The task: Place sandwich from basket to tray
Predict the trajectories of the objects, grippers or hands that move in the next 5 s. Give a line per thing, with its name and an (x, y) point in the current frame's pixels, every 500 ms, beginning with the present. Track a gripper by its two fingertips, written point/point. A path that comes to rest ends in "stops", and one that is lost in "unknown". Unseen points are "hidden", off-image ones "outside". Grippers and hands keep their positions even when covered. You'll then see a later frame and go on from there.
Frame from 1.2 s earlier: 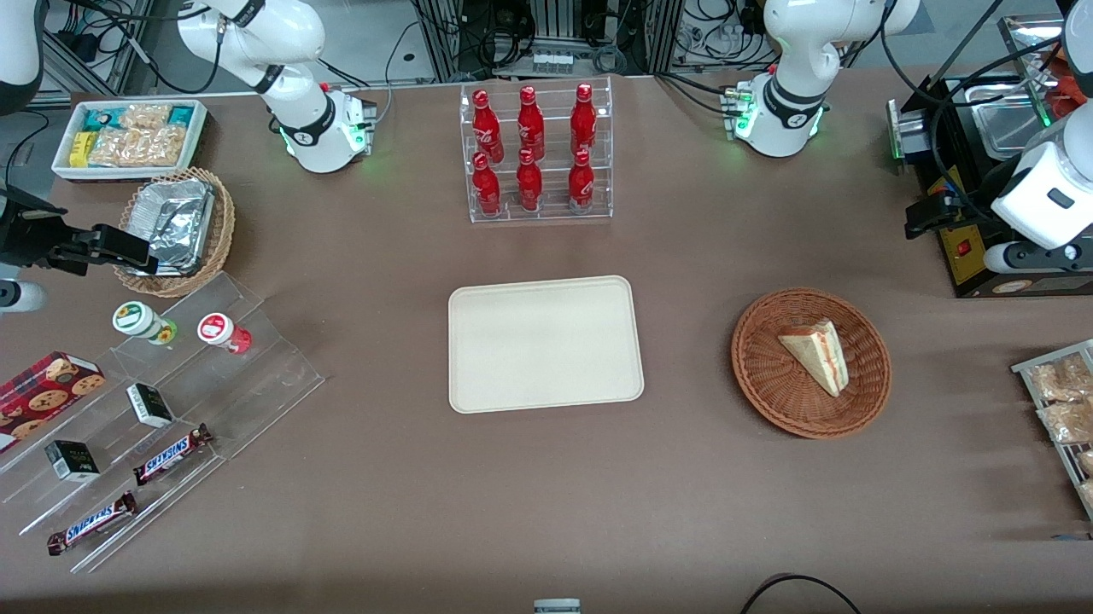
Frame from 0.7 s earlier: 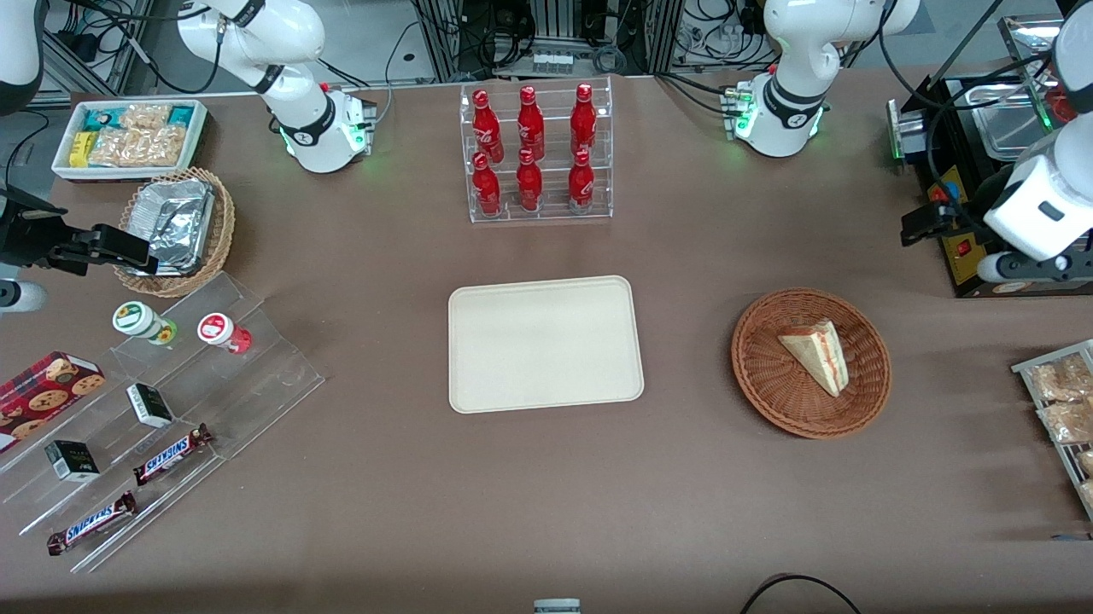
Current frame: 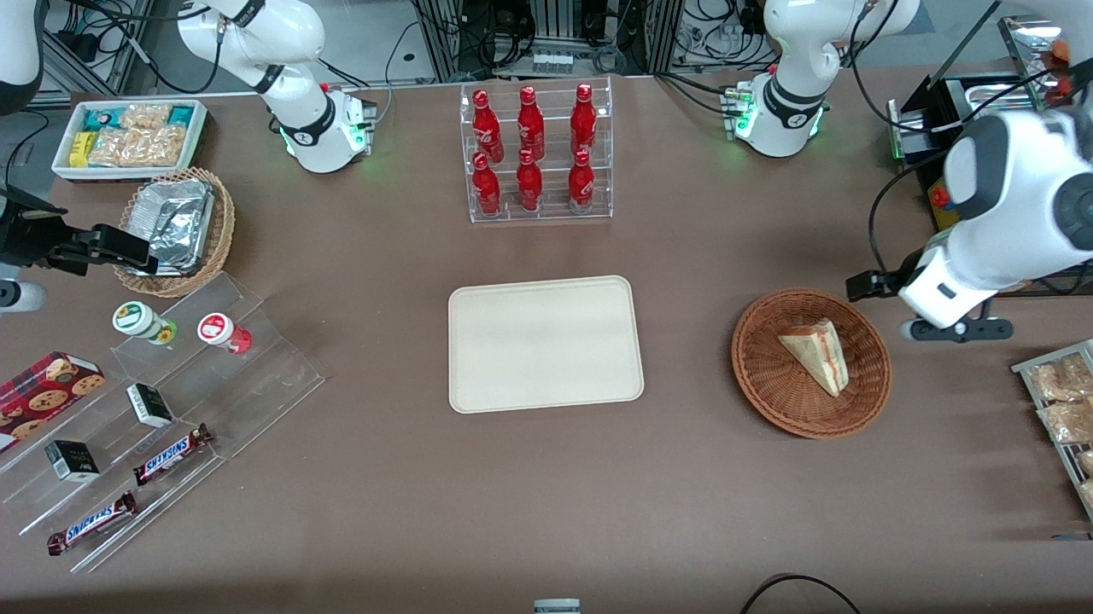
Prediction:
triangular sandwich: (818, 353) (818, 353) (818, 353) (818, 353) (818, 353) (818, 353) (821, 353) (779, 350) (691, 343) (593, 340) (551, 347)
gripper: (853, 296)/(909, 295) (824, 326)/(874, 322) (812, 343)/(857, 326) (810, 353)/(849, 328) (804, 348)/(841, 324) (802, 350)/(832, 330) (815, 345)/(826, 336) (789, 341)/(797, 337) (681, 323)/(689, 321) (584, 317)/(592, 316) (542, 330)/(550, 329)

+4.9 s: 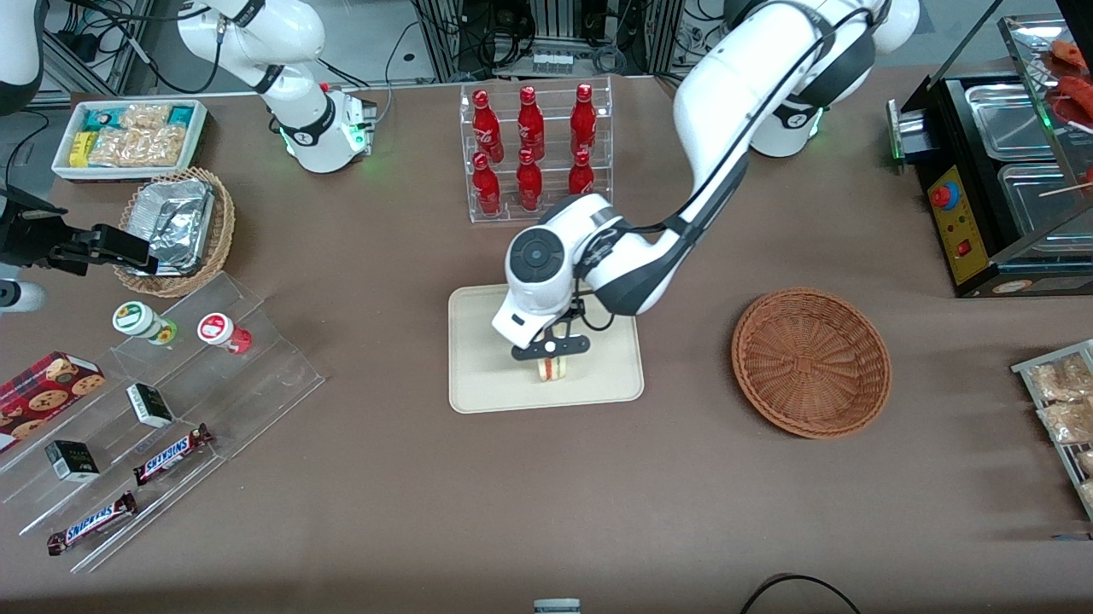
gripper: (544, 326)/(552, 325) (550, 342)/(558, 341) (549, 339)/(556, 337) (548, 333)/(556, 331) (548, 332)/(555, 330) (533, 338)/(564, 330) (528, 320)/(579, 310) (606, 345)/(662, 335) (726, 343)/(785, 343) (815, 310)/(877, 313) (863, 268)/(929, 272)

